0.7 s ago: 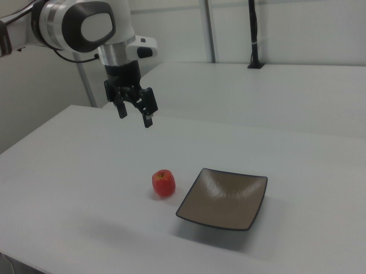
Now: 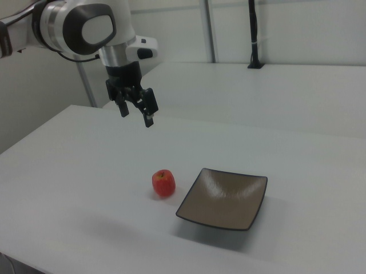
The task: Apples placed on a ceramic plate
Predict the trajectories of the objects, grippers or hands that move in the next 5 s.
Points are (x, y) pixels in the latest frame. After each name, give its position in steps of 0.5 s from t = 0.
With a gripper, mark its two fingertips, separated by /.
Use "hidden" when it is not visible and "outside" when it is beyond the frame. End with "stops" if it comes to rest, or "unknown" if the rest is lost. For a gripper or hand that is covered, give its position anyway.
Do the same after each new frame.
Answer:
red apple: (164, 183) (164, 183) (164, 183) (164, 183) (164, 181) (165, 179) (166, 170) (178, 172) (199, 187) (213, 195) (222, 198)
gripper: (150, 126)/(128, 117) (155, 143)/(133, 136) (162, 165)/(140, 160) (171, 175)/(150, 171) (175, 180)/(154, 175) (170, 183)/(156, 180) (171, 170)/(156, 168) (188, 169)/(173, 165) (209, 188)/(193, 182) (215, 190)/(193, 182) (210, 187)/(189, 177)

